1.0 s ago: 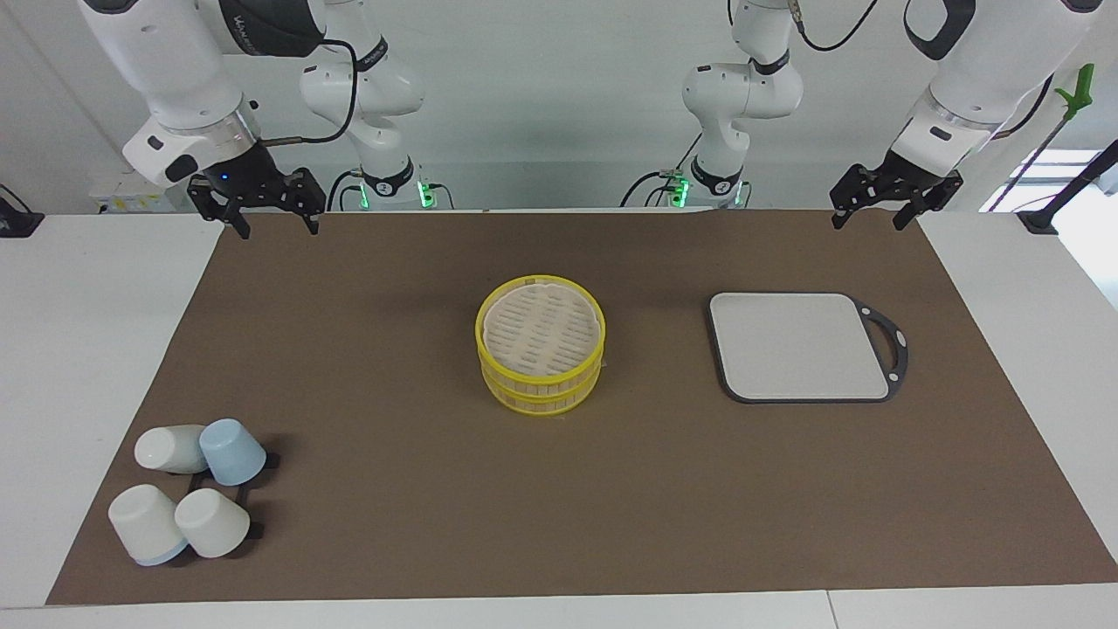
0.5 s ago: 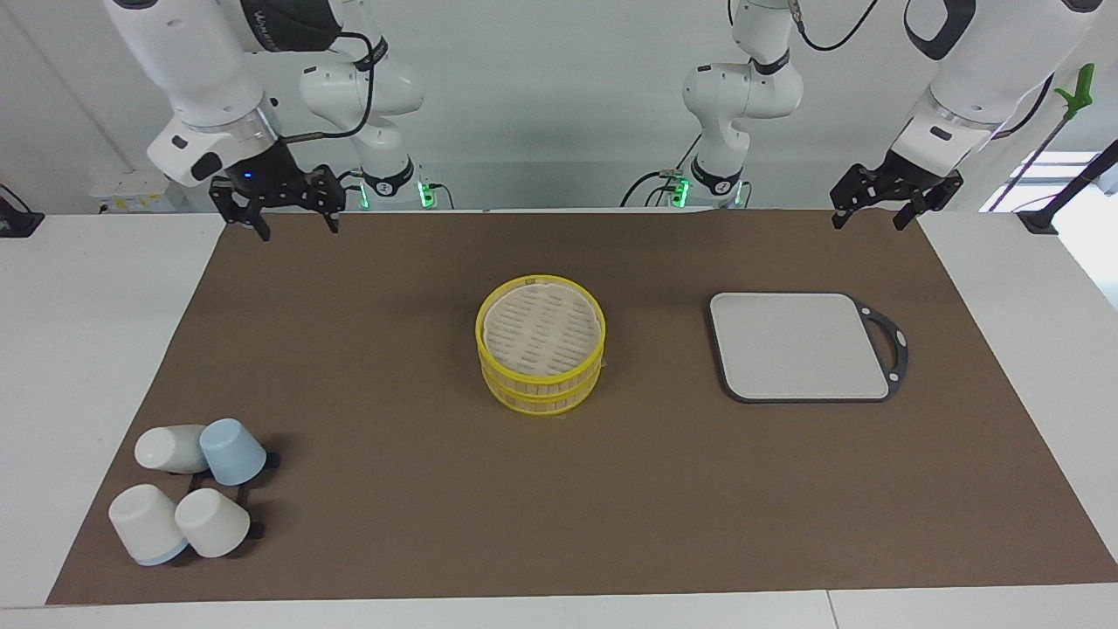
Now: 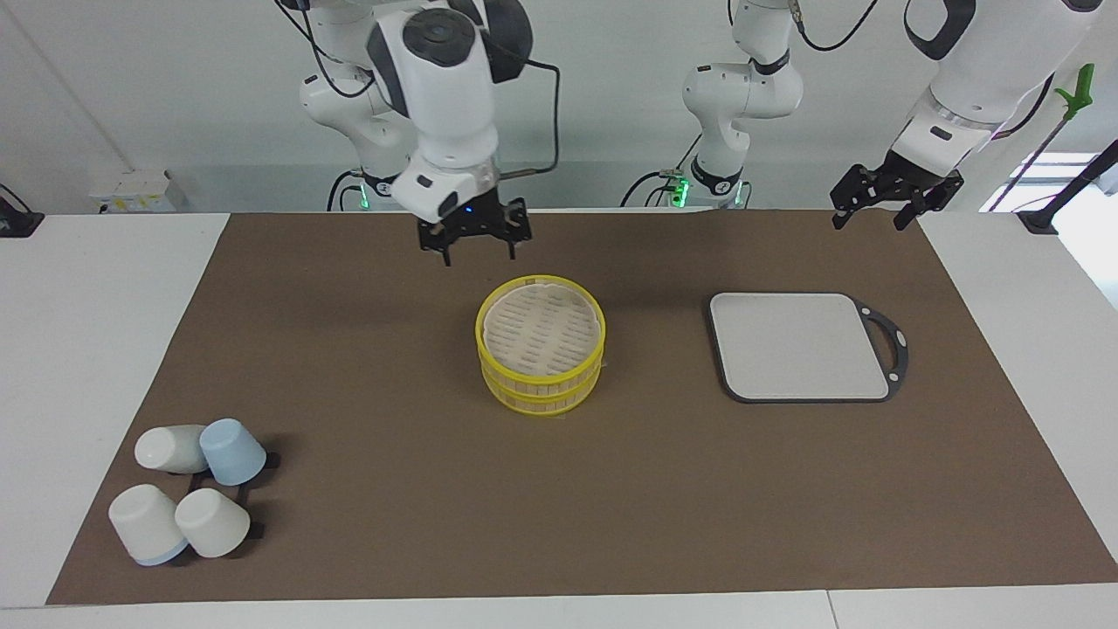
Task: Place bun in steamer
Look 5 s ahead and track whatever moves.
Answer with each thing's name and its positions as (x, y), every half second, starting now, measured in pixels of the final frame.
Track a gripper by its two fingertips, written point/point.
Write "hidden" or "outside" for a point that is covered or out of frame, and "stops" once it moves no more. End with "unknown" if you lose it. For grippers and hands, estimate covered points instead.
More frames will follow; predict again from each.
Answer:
yellow-rimmed woven steamer lid: (542, 332) (542, 332) (542, 332) (540, 332) (491, 322) (296, 297) (254, 292) (234, 290) (234, 290) (236, 292) (276, 310)
small white bun: hidden hidden hidden hidden hidden (547, 341) (547, 341) (547, 341) (547, 341) (552, 344) (625, 322)
robot's left gripper: (840, 225)/(897, 225) (840, 225)/(897, 225) (840, 225)/(897, 225) (840, 225)/(897, 225) (840, 225)/(897, 225) (818, 233)/(874, 232) (600, 290)/(651, 284) (526, 324)/(572, 322) (522, 335)/(561, 334) (537, 341)/(554, 340) (596, 323)/(614, 321)
robot's right gripper: (448, 262)/(506, 256) (573, 312)/(624, 308) (582, 327)/(623, 324) (594, 329)/(604, 328) (567, 319)/(571, 319) (373, 281)/(379, 280) (302, 272)/(307, 270) (310, 273)/(315, 272) (311, 272)/(316, 271) (312, 273)/(318, 271) (337, 278)/(342, 277)

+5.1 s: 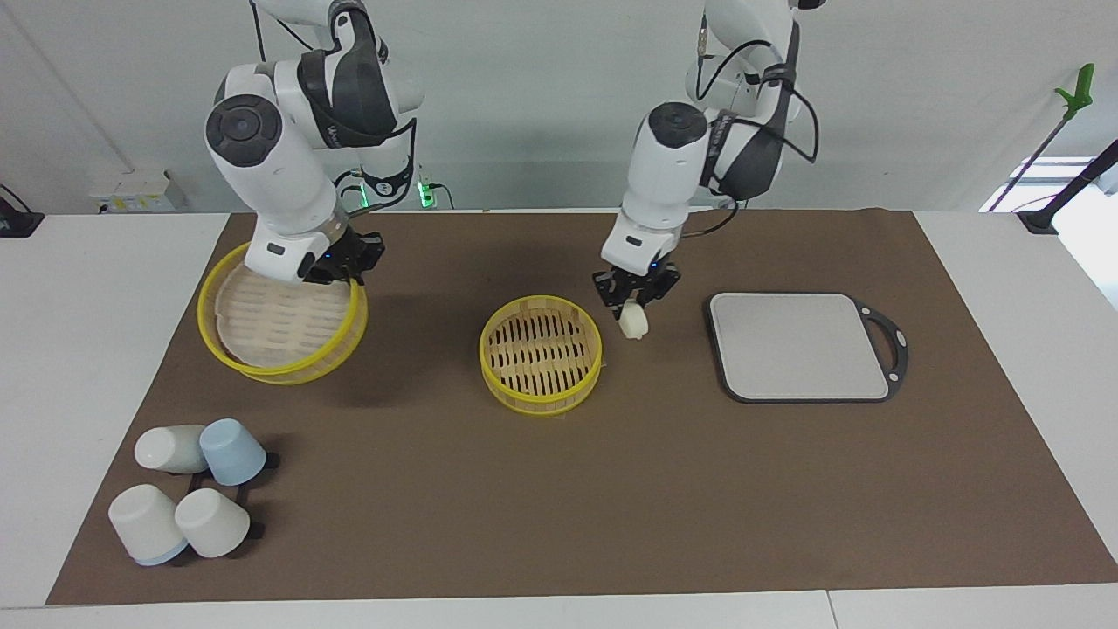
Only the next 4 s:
yellow-rimmed woven steamer lid: (281, 313) (472, 319) (532, 332) (540, 331) stops
small white bun: (634, 320) (767, 325) (806, 336) (795, 339) stops
robot's left gripper: (611, 319)/(630, 316) (778, 317)/(797, 317) (786, 333)/(804, 335) (777, 333)/(809, 336) (812, 290)/(863, 295) (841, 229)/(897, 228) (845, 215)/(901, 214) stops
robot's right gripper: (350, 282)/(356, 280) (566, 291)/(571, 289) (590, 319)/(595, 318) (597, 322)/(601, 320) (593, 328)/(615, 322) (482, 289)/(538, 286) (324, 214)/(385, 214) (285, 241)/(347, 239) (271, 241)/(334, 240)

